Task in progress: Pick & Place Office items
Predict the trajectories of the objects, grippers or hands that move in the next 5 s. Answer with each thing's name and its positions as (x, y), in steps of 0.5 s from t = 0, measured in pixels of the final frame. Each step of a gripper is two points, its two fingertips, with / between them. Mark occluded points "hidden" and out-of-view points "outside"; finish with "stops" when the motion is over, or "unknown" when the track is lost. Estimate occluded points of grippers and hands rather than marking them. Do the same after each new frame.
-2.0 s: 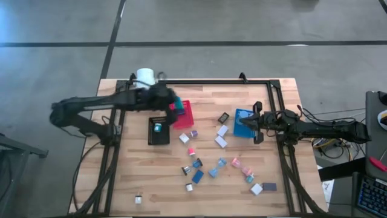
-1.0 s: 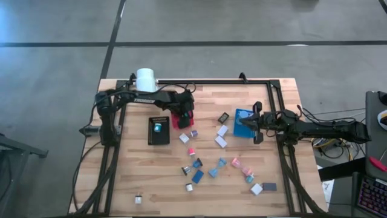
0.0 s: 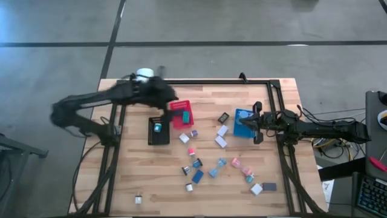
robot's left gripper: (178, 99)/(180, 113) (156, 108)/(156, 113) (156, 120)/(156, 120) (157, 124)/(157, 124) stops
robot's right gripper: (239, 120)/(239, 120) (239, 120)/(239, 120) (239, 120)/(239, 120) (239, 118)/(239, 118) (230, 116)/(230, 116) (215, 119)/(215, 116) (208, 131)/(208, 124) (199, 139)/(198, 129) (194, 138)/(194, 129) (195, 138)/(194, 133) (195, 139)/(194, 133)

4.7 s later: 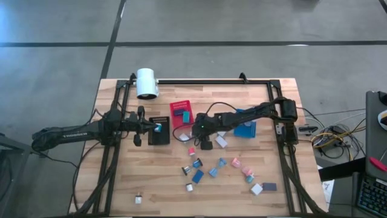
small purple and white stamp: (194, 134) (194, 134) (194, 134) (194, 134) (193, 135) (193, 133) (196, 129) (193, 126) (189, 123) (186, 120) (183, 117)
robot's left gripper: (158, 126)/(158, 127) (158, 126)/(158, 127) (158, 126)/(158, 127) (158, 126)/(158, 127) (158, 126)/(158, 127) (158, 127)/(158, 128) (159, 122)/(159, 122) (164, 113)/(164, 123) (175, 110)/(174, 123) (182, 110)/(180, 124) (186, 111)/(185, 123)
robot's right gripper: (194, 137)/(194, 133) (195, 140)/(194, 135) (195, 140)/(194, 134) (193, 140)/(193, 134) (192, 140)/(192, 136) (193, 137)/(193, 133) (198, 130)/(197, 125) (194, 129)/(194, 125) (186, 123)/(186, 118) (184, 120)/(184, 115) (184, 120)/(184, 115)

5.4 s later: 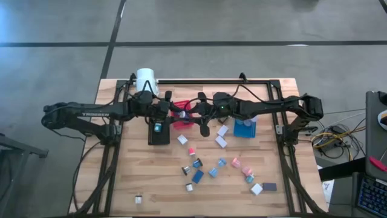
small purple and white stamp: (184, 115) (183, 118) (178, 118) (163, 118) (160, 124) (158, 130) (156, 132) (156, 134) stops
robot's left gripper: (187, 115)/(186, 121) (186, 118)/(185, 125) (179, 116)/(178, 122) (163, 115)/(163, 121) (161, 123)/(161, 128) (159, 129)/(160, 134) (158, 134)/(159, 138) (158, 132)/(159, 137) (162, 127)/(164, 135) (160, 121)/(159, 125) (159, 119)/(159, 120)
robot's right gripper: (185, 120)/(184, 115) (185, 124)/(184, 115) (193, 119)/(193, 107) (220, 116)/(220, 107) (236, 110)/(236, 110) (236, 114)/(236, 114) stops

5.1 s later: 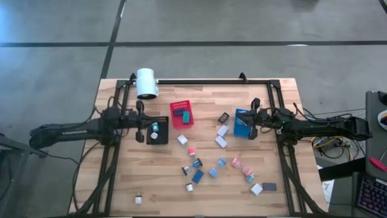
pink hourglass: (242, 167) (242, 167) (242, 167) (242, 167) (242, 167) (242, 167) (242, 167) (242, 167) (239, 163) (230, 153) (213, 138)
robot's left gripper: (159, 120)/(159, 120) (159, 123)/(159, 124) (159, 123)/(159, 123) (159, 122)/(159, 122) (159, 124)/(159, 124) (159, 124)/(159, 125) (159, 124)/(159, 125) (159, 125)/(159, 125) (159, 125)/(159, 125) (159, 125)/(159, 125) (162, 128)/(162, 130)
robot's right gripper: (235, 115)/(235, 115) (232, 115)/(232, 115) (248, 126)/(248, 126) (250, 155)/(251, 154) (244, 173)/(250, 164) (243, 173)/(250, 164) (244, 173)/(249, 164) (246, 170)/(249, 164) (244, 168)/(246, 163) (232, 155)/(235, 149) (212, 140)/(213, 134)

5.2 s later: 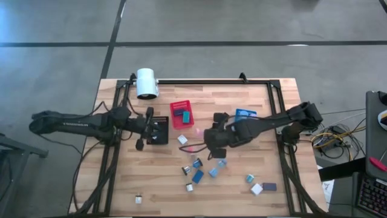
pink hourglass: (206, 133) (203, 131) (200, 130) (199, 130) (198, 130) (197, 131) (195, 131) (167, 124) (158, 124) stops
robot's left gripper: (165, 132)/(164, 136) (179, 127)/(176, 141) (191, 125)/(187, 141) (196, 125)/(192, 141) (195, 125)/(192, 137) (195, 127)/(193, 136) (187, 124)/(185, 133) (160, 118)/(159, 128) (151, 120)/(151, 129) stops
robot's right gripper: (210, 137)/(210, 131) (206, 139)/(207, 132) (205, 137)/(205, 130) (205, 137)/(205, 130) (204, 137)/(205, 130) (204, 137)/(204, 130) (207, 131)/(208, 118) (207, 133)/(207, 120) (222, 128)/(222, 117) (236, 127)/(236, 116) (237, 130)/(237, 120)

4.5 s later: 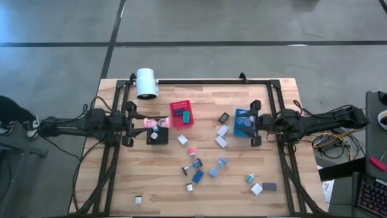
pink hourglass: (157, 123) (158, 122) (165, 122) (177, 121) (184, 119) (184, 117) (184, 118) (184, 117) (184, 117) (189, 117) (206, 114)
robot's left gripper: (150, 119)/(149, 128) (151, 119)/(150, 128) (158, 116)/(157, 126) (172, 113)/(171, 124) (177, 112)/(176, 122) (177, 111)/(176, 121) (177, 112)/(176, 122) (177, 112)/(176, 122) (177, 112)/(176, 122) (171, 108)/(168, 126) (155, 113)/(153, 128)
robot's right gripper: (236, 127)/(236, 116) (237, 130)/(237, 120) (219, 129)/(221, 113) (200, 127)/(202, 111) (193, 127)/(195, 112) (193, 126)/(195, 113) (193, 124)/(195, 114) (193, 123)/(195, 111) (193, 121)/(194, 112) (196, 120)/(197, 111) (215, 117)/(216, 107)

